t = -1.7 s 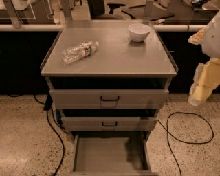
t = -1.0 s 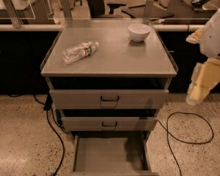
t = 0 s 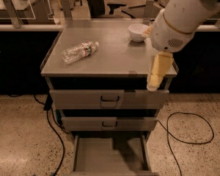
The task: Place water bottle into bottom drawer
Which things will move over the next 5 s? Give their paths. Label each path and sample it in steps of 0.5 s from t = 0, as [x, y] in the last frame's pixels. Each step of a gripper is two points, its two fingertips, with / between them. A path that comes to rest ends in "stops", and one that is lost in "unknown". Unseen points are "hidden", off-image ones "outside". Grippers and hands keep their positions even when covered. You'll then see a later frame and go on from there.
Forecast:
robot gripper with yellow fingers: [143, 35]/[151, 89] [129, 31]/[140, 80] [116, 27]/[129, 72] [107, 25]/[121, 67] [105, 26]/[119, 66] [100, 27]/[115, 65] [92, 27]/[109, 62] [85, 27]/[103, 60] [81, 29]/[99, 60] [78, 31]/[97, 62] [76, 33]/[94, 63]

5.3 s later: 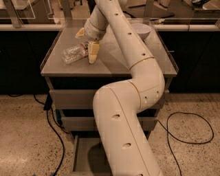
clear plastic water bottle: [80, 52] [80, 52] [80, 52] [80, 51] [80, 50] [81, 46] [86, 36] [90, 27] [95, 21] [101, 23] [105, 30]
robot gripper with yellow fingers: [76, 36]/[91, 62] [79, 44]/[87, 58] [80, 45]/[85, 56] [79, 44]/[85, 55] [79, 42]/[85, 53] [80, 38]/[87, 49] [85, 28]/[92, 40] [89, 18]/[96, 31] [94, 11]/[102, 26] [100, 13]/[108, 29] [105, 19]/[113, 36]

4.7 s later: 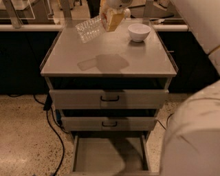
clear plastic water bottle: [102, 25] [107, 32] [111, 49] [115, 72] [118, 94] [120, 110] [121, 117] [123, 122] [124, 131] [123, 139] [123, 142]
robot gripper with yellow fingers: [102, 14]/[110, 31] [106, 21]/[114, 38] [111, 39]/[118, 56] [115, 62]/[121, 78] [119, 85]/[124, 101] [122, 101]/[125, 116] [123, 108]/[126, 123] [125, 114]/[129, 128] [127, 124]/[130, 138] [125, 132]/[128, 145] [125, 135]/[127, 148]

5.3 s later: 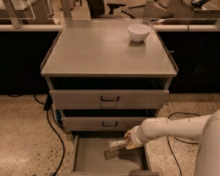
clear plastic water bottle: [124, 143] [125, 145] [123, 146] [120, 147] [119, 149] [118, 152] [117, 154] [117, 155] stops
robot gripper with yellow fingers: [125, 136]/[128, 149] [127, 138]/[128, 150] [124, 140]/[126, 151] [122, 141]/[123, 152] [121, 143]/[122, 154] [120, 146]/[121, 157] [119, 148]/[119, 159] [118, 149]/[119, 160] stops

